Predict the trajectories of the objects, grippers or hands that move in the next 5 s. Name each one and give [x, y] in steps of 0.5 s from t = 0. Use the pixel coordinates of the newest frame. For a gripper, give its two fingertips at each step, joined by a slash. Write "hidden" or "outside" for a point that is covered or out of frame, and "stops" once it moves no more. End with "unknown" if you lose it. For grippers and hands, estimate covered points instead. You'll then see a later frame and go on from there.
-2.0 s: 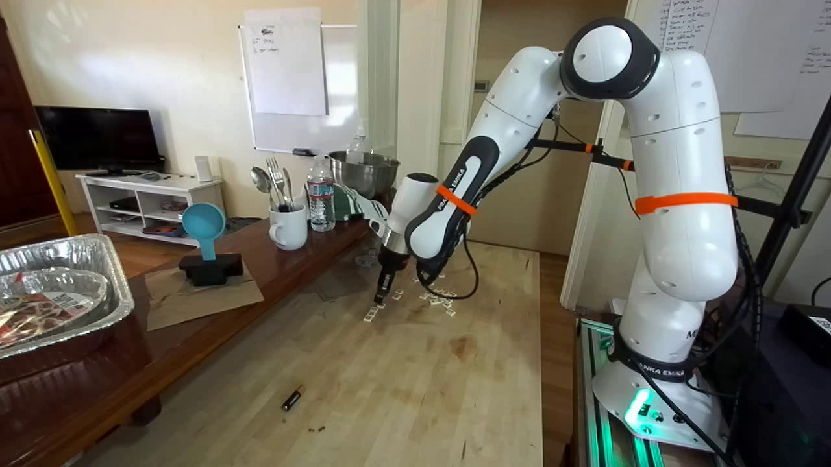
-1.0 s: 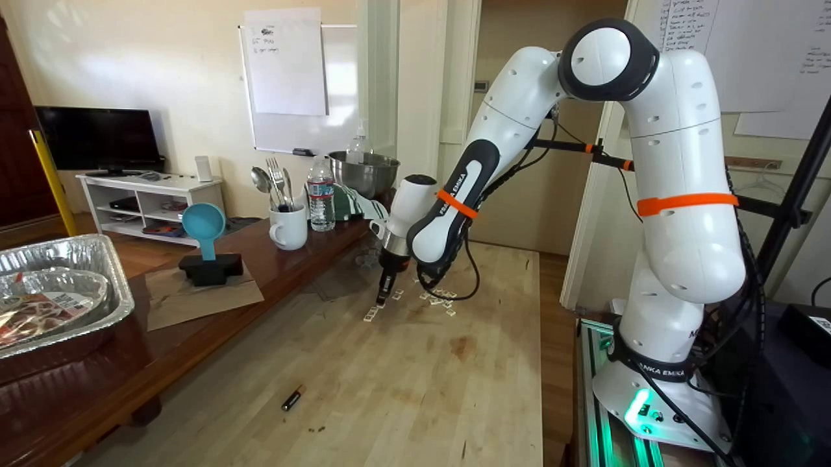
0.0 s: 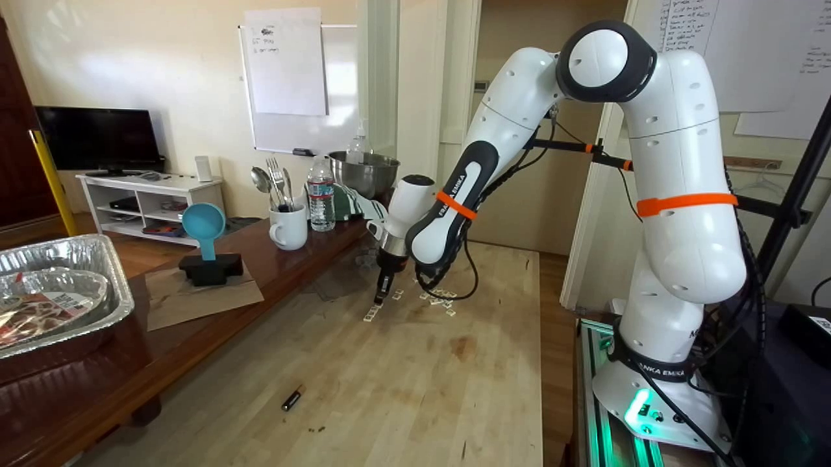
gripper: [378, 301]/[378, 302] [377, 302]/[377, 302] [376, 302]/[376, 303] [377, 302]/[377, 302] [378, 300]/[378, 301] [382, 296]/[382, 296] [392, 288]/[392, 288] stops

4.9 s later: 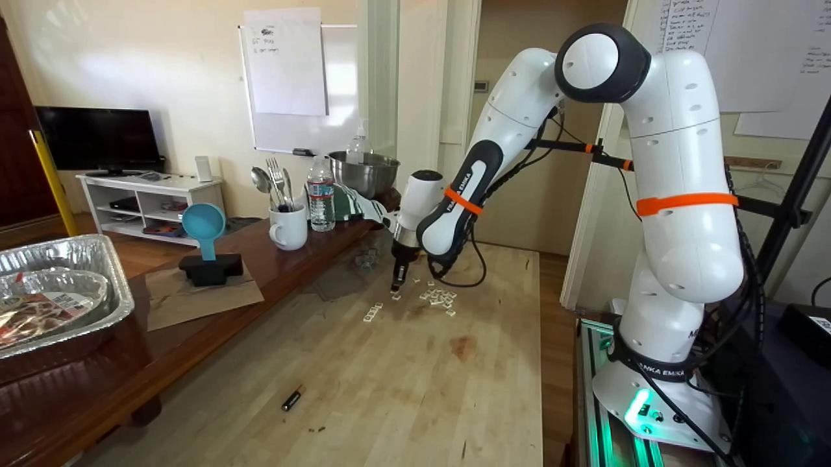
small cream letter tile: [395, 293] [391, 294] [388, 297] [385, 299] stops
gripper: [395, 289]/[395, 289] [391, 291]/[391, 291] [388, 293]/[388, 293] [385, 295]/[385, 295] [383, 297]/[383, 297] stops

